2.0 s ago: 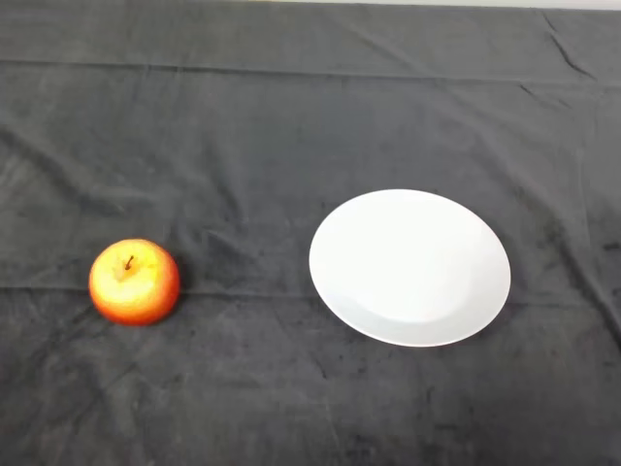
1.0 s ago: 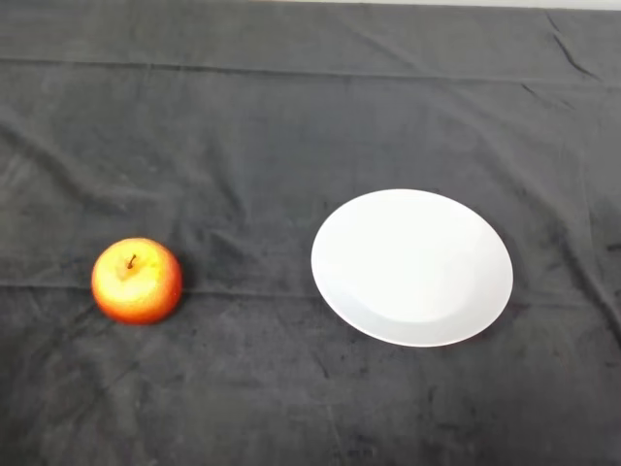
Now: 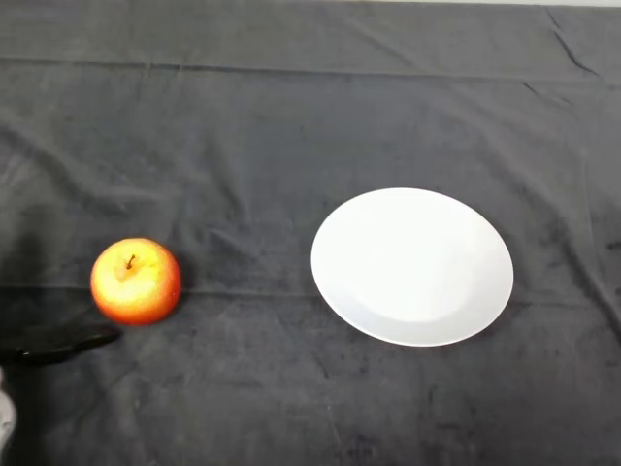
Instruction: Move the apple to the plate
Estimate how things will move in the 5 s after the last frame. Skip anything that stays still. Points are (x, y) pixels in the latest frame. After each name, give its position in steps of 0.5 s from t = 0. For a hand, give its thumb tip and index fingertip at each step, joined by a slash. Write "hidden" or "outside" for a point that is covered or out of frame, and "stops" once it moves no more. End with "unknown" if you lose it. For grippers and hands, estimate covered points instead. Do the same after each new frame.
red-yellow apple: (135, 282) (151, 264) (184, 253) (222, 254) (244, 248) (295, 207) (352, 228) (387, 238) (398, 236) (401, 255) (406, 255)
black robot hand: (120, 332)/(0, 194) (194, 312)/(74, 162) (245, 307)/(146, 149) (269, 293)/(253, 202) (288, 288)/(277, 197) (336, 254)/(334, 153) (387, 279)/(395, 177) (420, 290)/(433, 189) (429, 288)/(444, 190) (431, 311)/(443, 193) (425, 319)/(412, 125)

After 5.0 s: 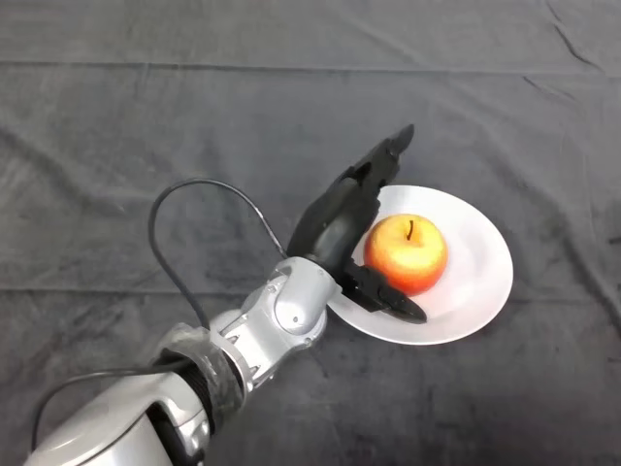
black robot hand: (425, 319)/(412, 125) (364, 255)/(325, 51) (290, 200)/(199, 0) (187, 172)/(24, 0) (126, 197)/(0, 0) (45, 206)/(0, 19) outside outside outside outside outside

